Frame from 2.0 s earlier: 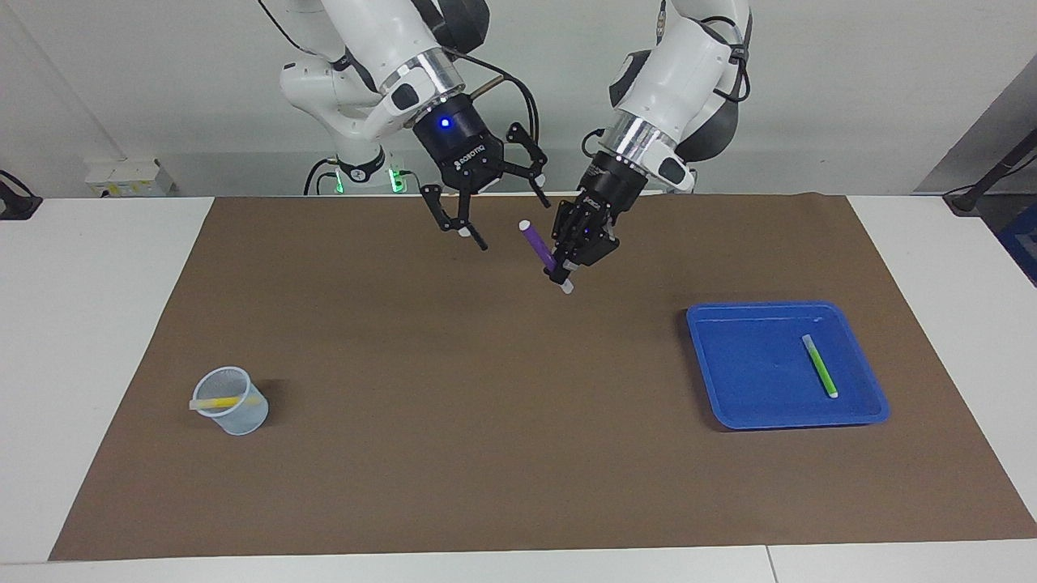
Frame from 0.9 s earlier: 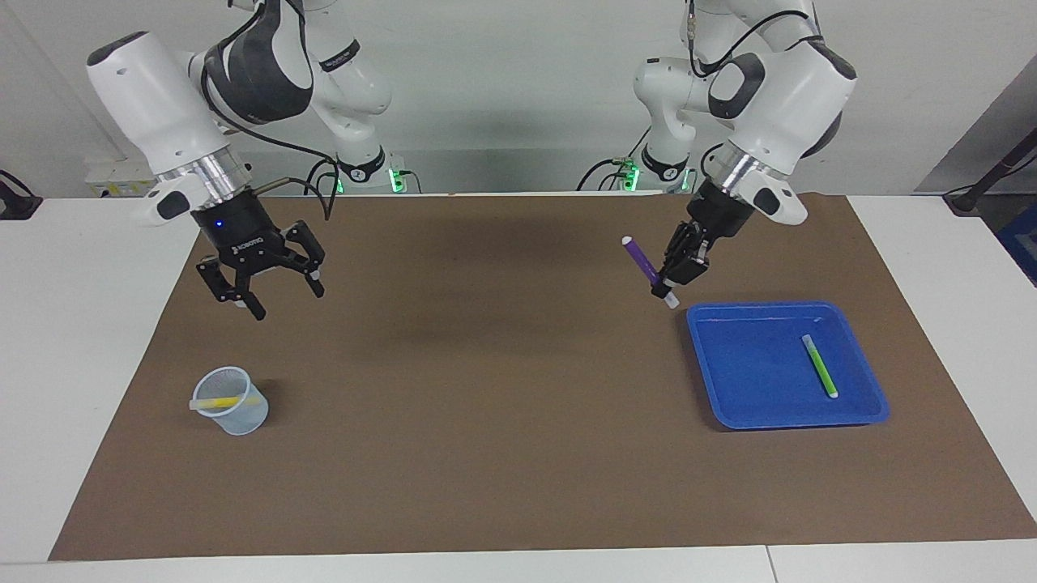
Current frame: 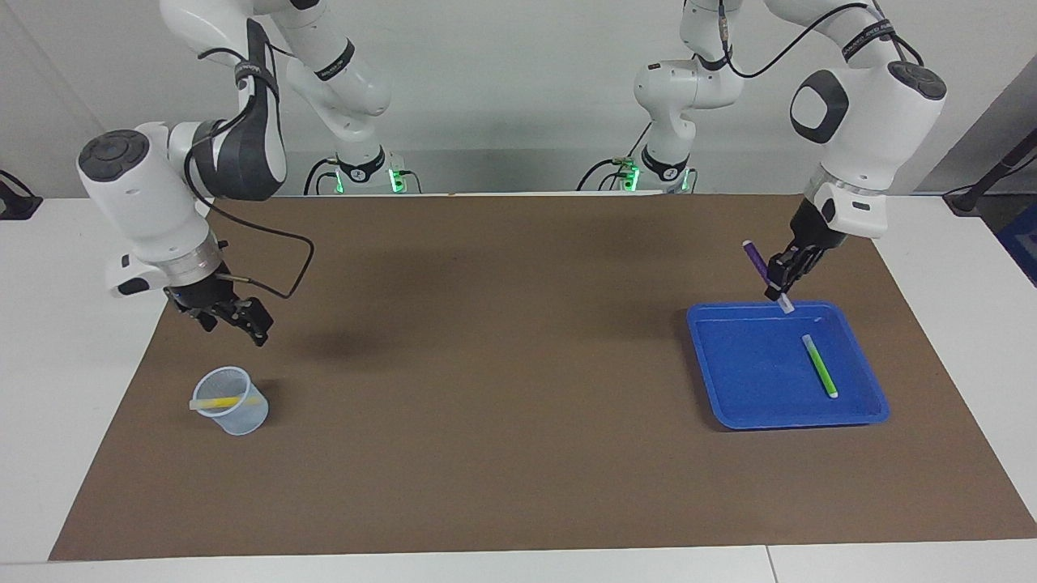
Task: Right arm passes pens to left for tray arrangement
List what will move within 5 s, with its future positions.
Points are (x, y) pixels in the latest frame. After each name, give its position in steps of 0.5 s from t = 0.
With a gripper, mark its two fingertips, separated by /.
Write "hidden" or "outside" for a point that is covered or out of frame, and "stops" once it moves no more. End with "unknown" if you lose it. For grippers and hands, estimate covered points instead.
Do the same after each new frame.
purple pen: (768, 277) (777, 294) (796, 330) (799, 360) (795, 369) (787, 375) stops
robot's left gripper: (772, 298)/(778, 294) (780, 307)/(789, 305) (798, 350)/(808, 349) (805, 383)/(814, 381) (797, 389)/(805, 387) (793, 391)/(803, 389) (781, 390)/(822, 385) (786, 384)/(831, 378) (766, 380)/(800, 367) (725, 375)/(751, 353) (666, 359)/(683, 330)
robot's right gripper: (215, 328)/(262, 342) (191, 345)/(236, 365) (169, 371)/(204, 389) (165, 388)/(194, 403) (182, 402)/(207, 415) (179, 402)/(202, 414) (179, 403)/(201, 415) (184, 403)/(203, 414) (189, 406)/(199, 412) (190, 407)/(198, 411) (187, 397)/(196, 401)

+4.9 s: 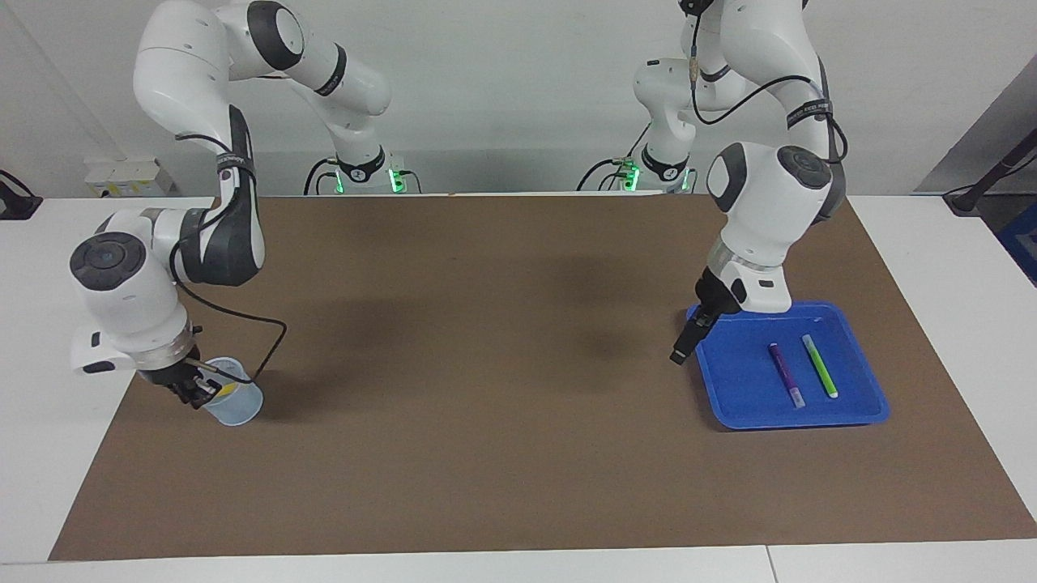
yellow pen: (215, 394) (198, 371) (193, 347) (242, 329) (304, 319) (366, 319) (427, 322) (449, 308) (460, 295) (472, 288) (474, 286)
robot's left gripper: (679, 362)/(698, 334) (607, 344)/(616, 311) (536, 320)/(539, 288) (491, 300)/(494, 271) (479, 298)/(478, 270) (466, 295)/(454, 269) (463, 297)/(443, 271) (473, 311)/(451, 285) (477, 318)/(461, 300) stops
robot's right gripper: (190, 402)/(198, 406) (168, 378)/(178, 382) (161, 354)/(171, 357) (210, 332)/(221, 335) (264, 319)/(273, 320) (338, 321)/(347, 321) (394, 316)/(403, 316) (413, 293)/(421, 293) (425, 280)/(433, 280) (436, 274)/(444, 274) (438, 273)/(446, 273)

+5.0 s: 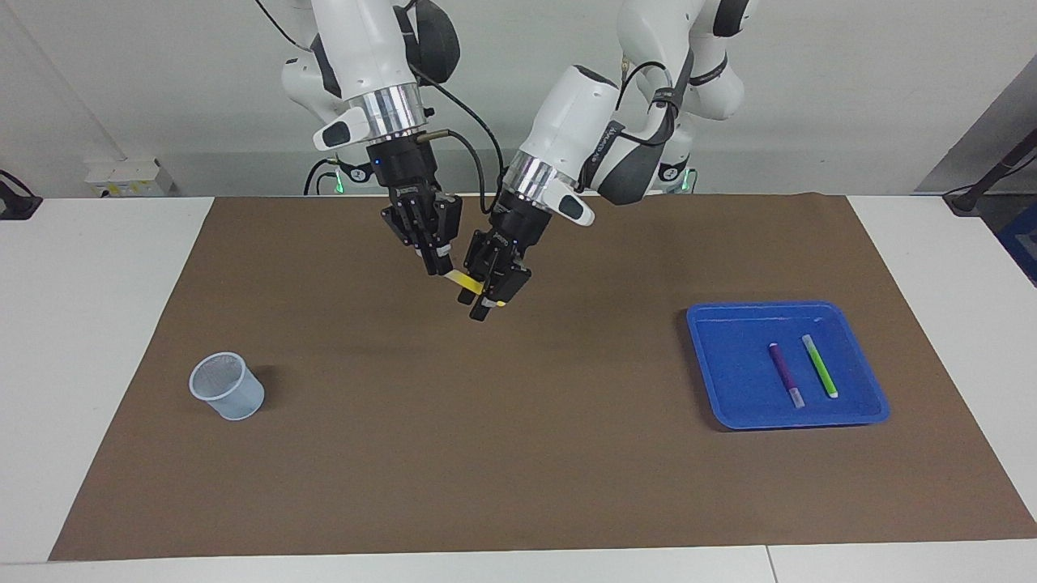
robot's left gripper: (477, 319)/(464, 304) (483, 301)/(472, 287) (492, 298)/(484, 288) (496, 291)/(492, 286) (501, 294)/(489, 280) (499, 294)/(487, 280) (498, 297)/(487, 283) (496, 299)/(487, 288) (495, 299)/(490, 293) stops
robot's right gripper: (438, 274)/(445, 274) (443, 271)/(450, 271) (442, 269)/(450, 269) (442, 269)/(450, 269) (442, 269)/(450, 269) (442, 269)/(450, 269) (442, 269)/(450, 269) (442, 268)/(450, 268) (441, 266)/(449, 266) (439, 264)/(449, 264) (419, 253)/(459, 254)

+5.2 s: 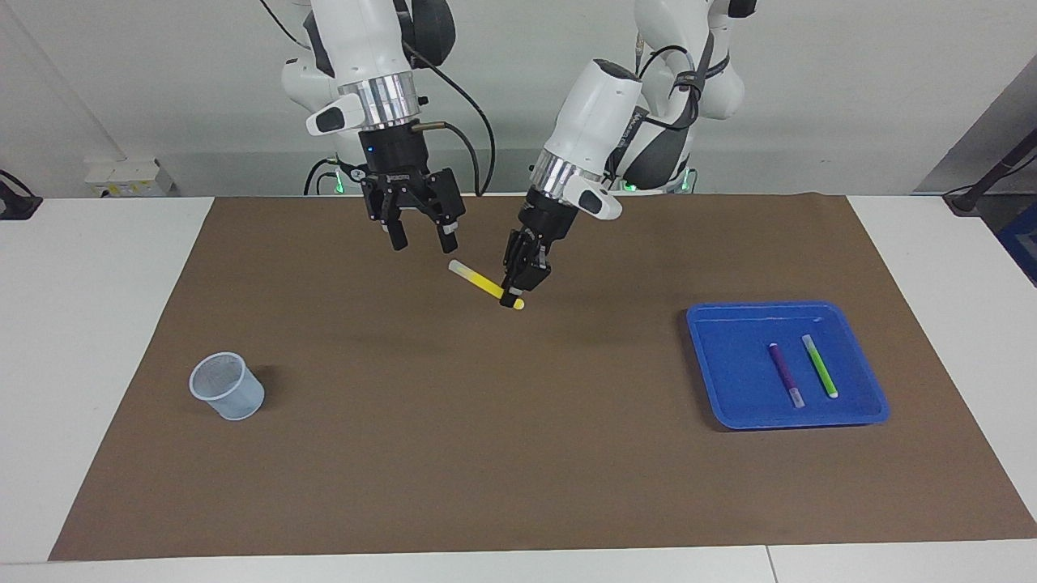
yellow pen: (486, 285) (548, 304) (625, 313) (690, 309) (730, 308) (753, 322) (739, 360) (737, 368) stops
robot's left gripper: (506, 306)/(503, 300) (563, 322)/(563, 316) (643, 335)/(644, 328) (707, 331)/(711, 325) (738, 331)/(745, 327) (759, 345)/(767, 343) (743, 384)/(751, 383) (741, 390)/(749, 389) (736, 391)/(761, 387) (735, 378)/(777, 370) (750, 323)/(794, 316)
robot's right gripper: (404, 249)/(450, 251) (322, 243)/(377, 248) (283, 232)/(338, 236) (247, 228)/(304, 227) (234, 226)/(292, 225) (217, 219)/(280, 218) (213, 209)/(277, 205) (201, 206)/(265, 202) (221, 200)/(283, 195) (234, 193)/(295, 190) (235, 194)/(295, 191)

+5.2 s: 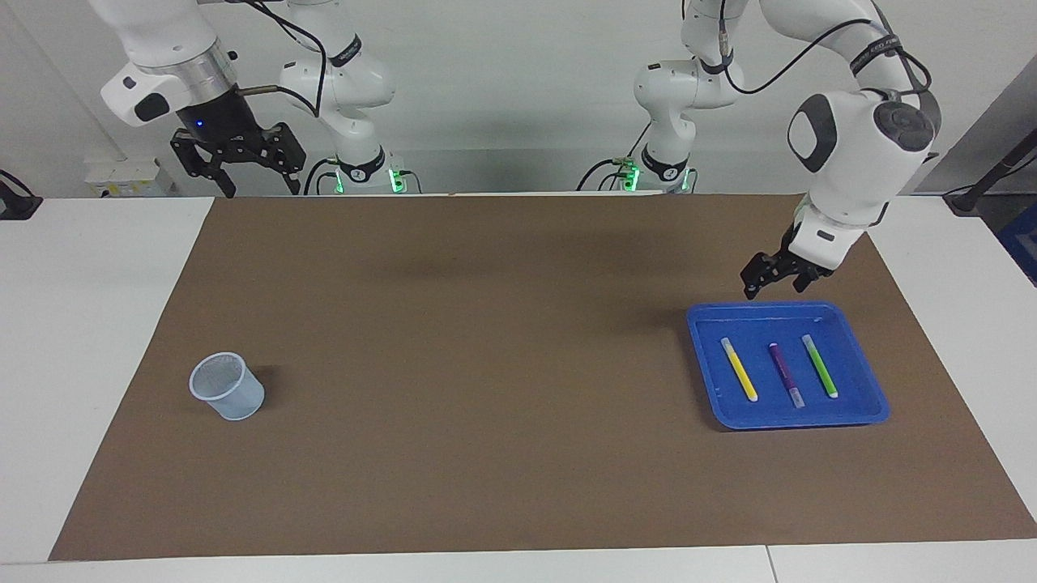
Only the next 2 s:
robot's left gripper: (751, 297)/(797, 290) (755, 229)/(804, 223) (764, 209)/(815, 204) (757, 230)/(808, 226) (761, 232)/(813, 228)

